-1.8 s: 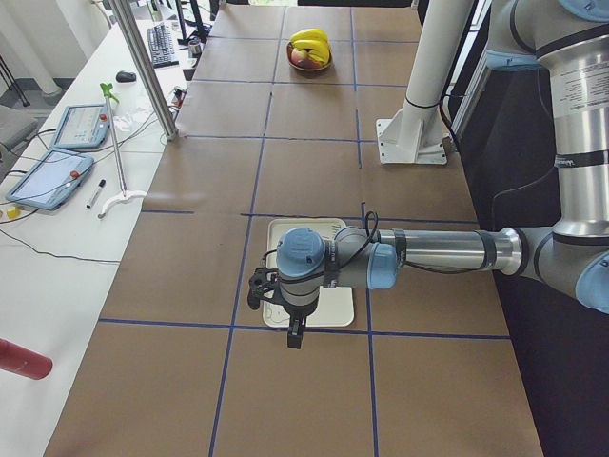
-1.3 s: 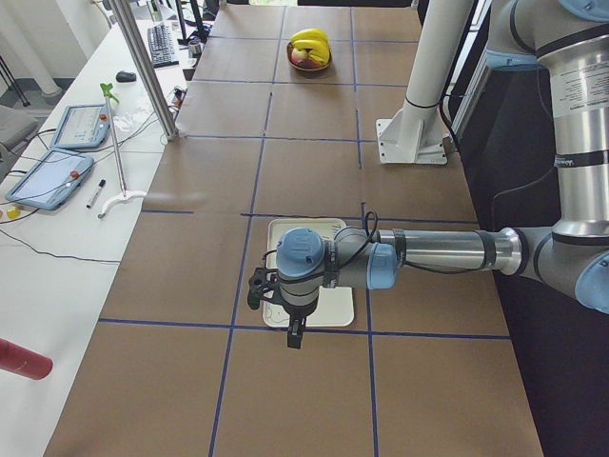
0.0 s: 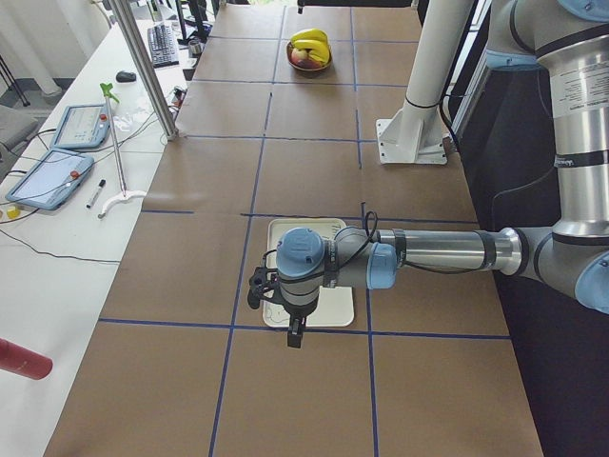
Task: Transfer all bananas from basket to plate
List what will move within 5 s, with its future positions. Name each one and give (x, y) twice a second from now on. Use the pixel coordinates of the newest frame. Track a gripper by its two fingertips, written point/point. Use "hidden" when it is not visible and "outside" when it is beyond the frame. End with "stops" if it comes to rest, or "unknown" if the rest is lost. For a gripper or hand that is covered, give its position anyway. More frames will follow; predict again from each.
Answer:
yellow banana: (311, 47) (311, 47) (311, 47) (311, 47) (311, 47) (311, 46) (311, 46) (311, 46) (306, 46) (301, 47) (297, 56)
robot's left gripper: (298, 340)/(304, 305) (298, 340)/(304, 305) (298, 340)/(304, 305) (298, 340)/(304, 305) (298, 340)/(304, 305) (298, 340)/(305, 305) (298, 340)/(305, 305) (299, 340)/(305, 306) (296, 336)/(303, 302) (266, 313)/(279, 281) (244, 277)/(257, 247)
robot's right gripper: (301, 14)/(303, 8) (299, 28)/(301, 20) (301, 38)/(302, 31) (304, 44)/(305, 36) (306, 47)/(306, 39) (307, 49)/(307, 42) (307, 49)/(307, 44) (306, 43)/(306, 39) (303, 36)/(303, 32) (292, 42)/(293, 39) (290, 53)/(290, 51)

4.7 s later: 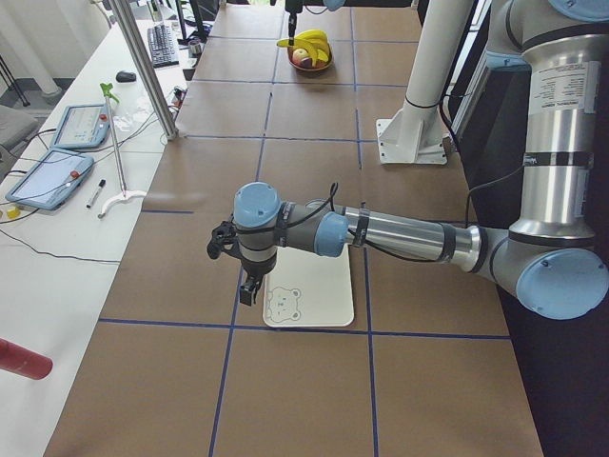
yellow banana: (300, 47) (296, 61) (292, 75) (291, 85) (294, 90) (298, 96) (299, 99) (301, 101) stops
robot's left gripper: (255, 302)/(269, 272) (246, 260)/(259, 231) (251, 222)/(267, 198) (261, 182)/(275, 159) (273, 158)/(288, 136) (282, 139)/(295, 117) (308, 118)/(322, 97) (313, 114)/(327, 94) (317, 115)/(330, 94) (322, 114)/(335, 93) (323, 112)/(334, 95)
robot's right gripper: (291, 46)/(292, 43) (288, 57)/(288, 54) (282, 72)/(284, 70) (279, 86)/(281, 86) (283, 92)/(285, 92) (286, 95)/(288, 95) (291, 100)/(293, 100) (296, 103)/(297, 103) stops

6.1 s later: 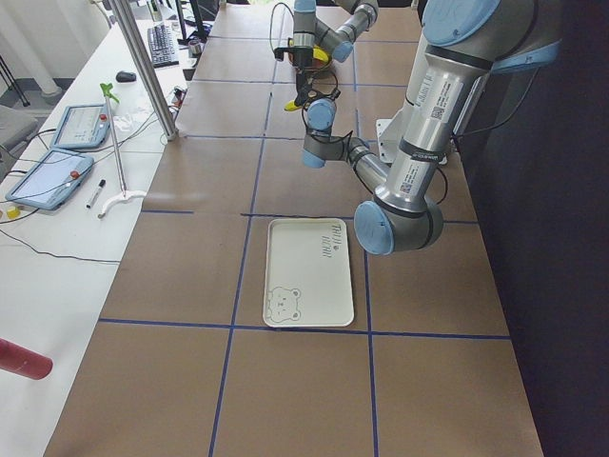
yellow banana: (305, 105) (304, 106) (297, 115) (278, 141) (263, 170) (256, 200) (278, 231) (290, 254) (293, 269) (296, 280) (299, 288)
robot's left gripper: (324, 110)/(332, 99) (324, 110)/(330, 101) (319, 114)/(325, 105) (301, 141)/(305, 131) (280, 169)/(283, 158) (273, 205)/(277, 195) (302, 238)/(305, 227) (312, 257)/(318, 247) (312, 275)/(319, 265) (314, 287)/(320, 277) (315, 293)/(322, 282)
robot's right gripper: (300, 105)/(301, 105) (298, 103)/(301, 104) (297, 102)/(300, 102) (287, 101)/(291, 100) (280, 97)/(285, 92) (280, 89)/(284, 81) (283, 83)/(285, 74) stops

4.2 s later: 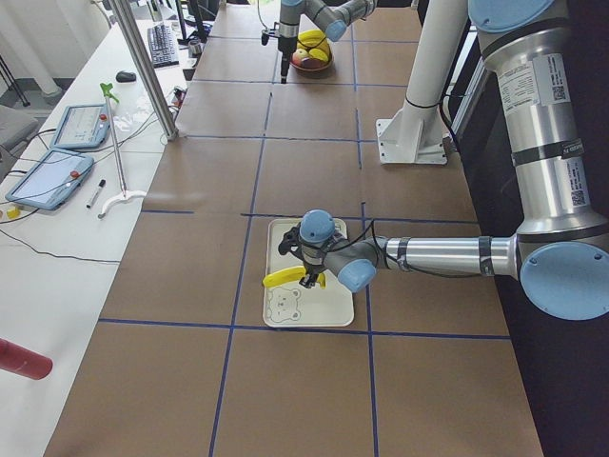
yellow banana: (294, 276) (297, 284) (301, 291) stops
robot's left gripper: (313, 283)/(319, 273) (314, 289)/(321, 279) (315, 295)/(323, 283) (314, 294)/(322, 280) (298, 293)/(310, 268) (286, 271)/(292, 245) (279, 228)/(283, 204) (286, 208)/(288, 185) stops
robot's right gripper: (284, 84)/(286, 75) (285, 85)/(286, 76) (285, 86)/(287, 76) (285, 86)/(286, 76) (281, 79)/(283, 69) (283, 62)/(281, 52) (288, 46)/(284, 36) (297, 30)/(291, 20) (309, 27)/(303, 16) (315, 34)/(309, 24) (318, 36)/(312, 26)

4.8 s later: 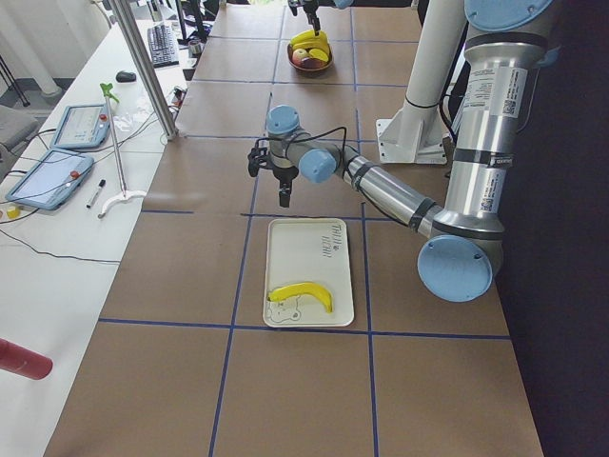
yellow banana: (310, 36) (309, 36) (309, 36) (308, 36) (307, 35) (305, 30) (301, 24) (294, 16) (284, 16) (283, 29) (284, 51)
robot's left gripper: (286, 207)/(289, 184) (287, 207)/(289, 185) (287, 208)/(290, 186) (287, 209)/(290, 186) (287, 209)/(290, 186) (287, 209)/(290, 186) (287, 209)/(290, 186) (287, 208)/(289, 185) (286, 207)/(289, 185) (286, 204)/(289, 181) (283, 188)/(284, 165)
robot's right gripper: (317, 36)/(311, 25) (319, 37)/(313, 27) (319, 38)/(314, 29) (319, 37)/(315, 31) (319, 37)/(316, 32) (318, 36)/(315, 32) (314, 29)/(311, 24) (306, 20)/(304, 15) (295, 20)/(293, 16) (294, 33)/(292, 30) (292, 54)/(290, 51)

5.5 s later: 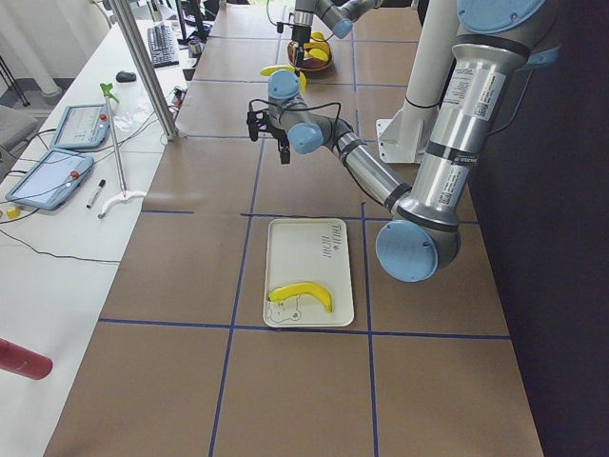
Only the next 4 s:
yellow banana: (286, 72) (295, 81) (304, 89) (313, 97) stops
robot's left gripper: (284, 163)/(281, 140) (288, 145)/(283, 121) (288, 123)/(282, 98) (296, 117)/(290, 92) (304, 114)/(299, 90) (306, 111)/(301, 87) (307, 111)/(302, 89) (306, 109)/(303, 94) (306, 108)/(303, 96)
robot's right gripper: (297, 77)/(296, 76) (310, 95)/(309, 94) (326, 104)/(324, 104) (330, 106)/(328, 107) stops

